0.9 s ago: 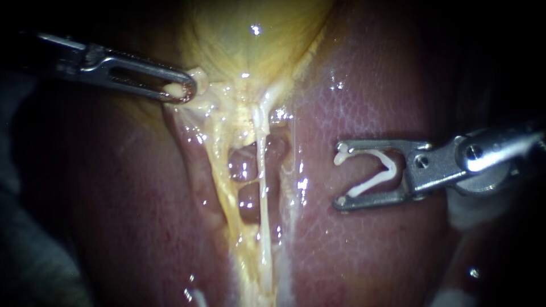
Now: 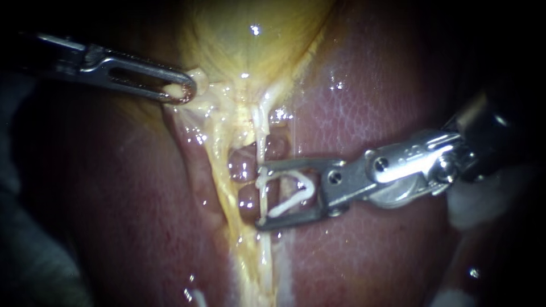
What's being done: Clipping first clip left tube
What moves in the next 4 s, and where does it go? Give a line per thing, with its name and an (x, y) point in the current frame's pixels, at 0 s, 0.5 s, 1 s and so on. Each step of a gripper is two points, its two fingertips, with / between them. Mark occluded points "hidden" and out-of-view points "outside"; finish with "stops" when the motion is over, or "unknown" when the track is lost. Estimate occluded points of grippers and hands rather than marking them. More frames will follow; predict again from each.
white surgical clip: (288, 193) (277, 202) (265, 206) (251, 210) (237, 226) (223, 241) (225, 238) (227, 235) (228, 232)
right gripper: (258, 168)/(257, 226) (249, 181)/(248, 232) (238, 188)/(237, 235) (223, 193)/(221, 240) (208, 209)/(206, 259) (193, 225)/(191, 278) (193, 233)/(191, 261) (194, 236)/(192, 249) (195, 232)/(195, 245)

